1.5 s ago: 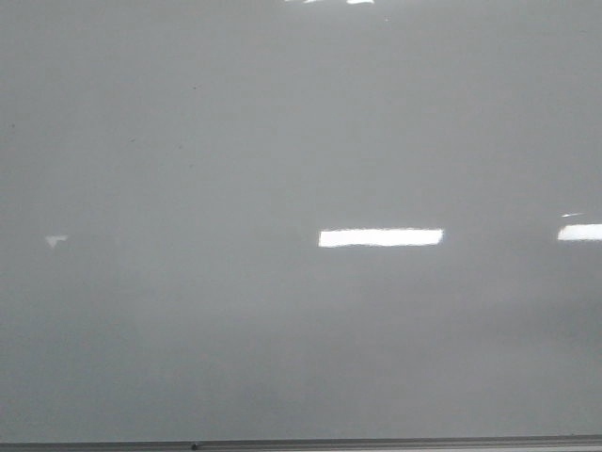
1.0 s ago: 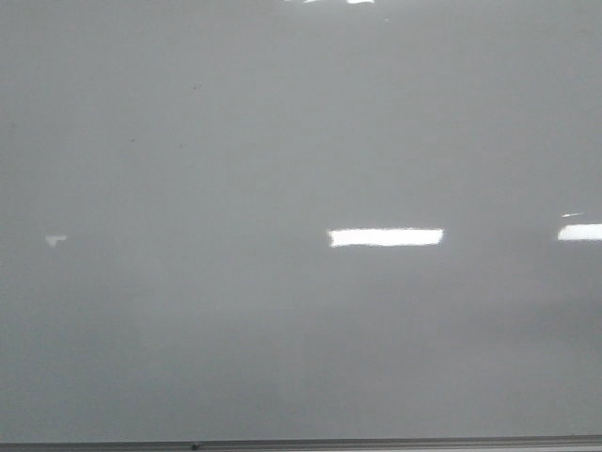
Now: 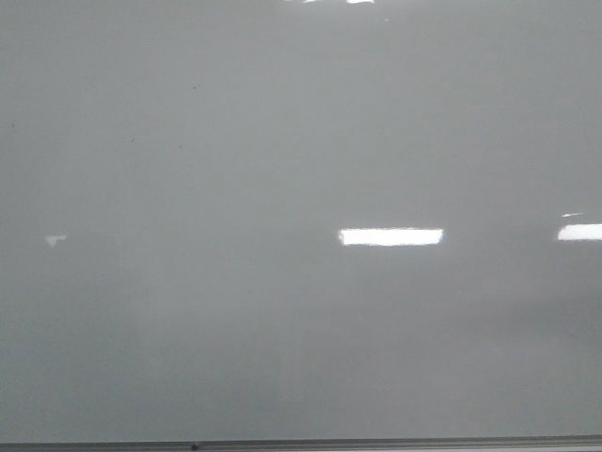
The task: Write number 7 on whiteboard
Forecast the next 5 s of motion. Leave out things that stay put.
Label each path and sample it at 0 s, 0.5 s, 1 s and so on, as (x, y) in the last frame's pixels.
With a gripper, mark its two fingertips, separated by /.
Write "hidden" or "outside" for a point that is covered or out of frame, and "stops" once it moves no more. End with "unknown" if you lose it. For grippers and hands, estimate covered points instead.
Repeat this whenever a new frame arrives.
black-tipped marker with taped red piece: hidden hidden hidden hidden hidden hidden hidden hidden hidden (103, 113) (166, 97)
left gripper: outside outside outside outside outside outside outside outside outside (81, 200)/(100, 171) (143, 197)/(165, 163)

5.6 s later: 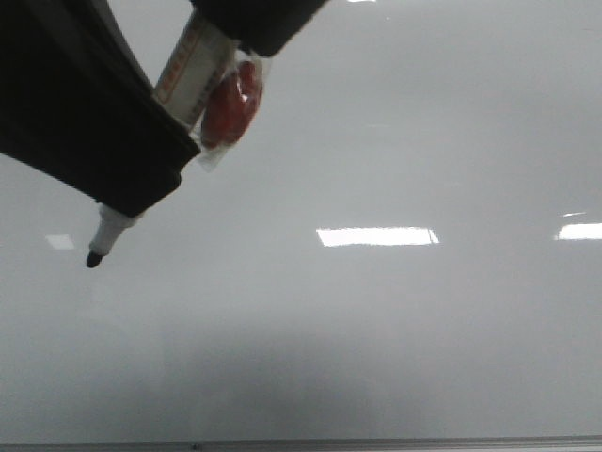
black-tipped marker with taped red piece: (181, 95) (200, 98) (277, 75) (320, 51) (251, 32) (245, 39) (331, 28) (303, 91) (246, 92) hidden hidden
left gripper: (158, 195)/(182, 158) (175, 186)/(199, 146) outside outside outside outside outside outside outside outside outside
right gripper: (226, 24)/(259, 40) (250, 26)/(280, 43) (316, 21)/(338, 36) (348, 14)/(363, 26) (271, 6)/(282, 14) (259, 15)/(270, 23) (353, 3)/(363, 9) (319, 61)/(329, 69) (258, 52)/(272, 63) outside outside

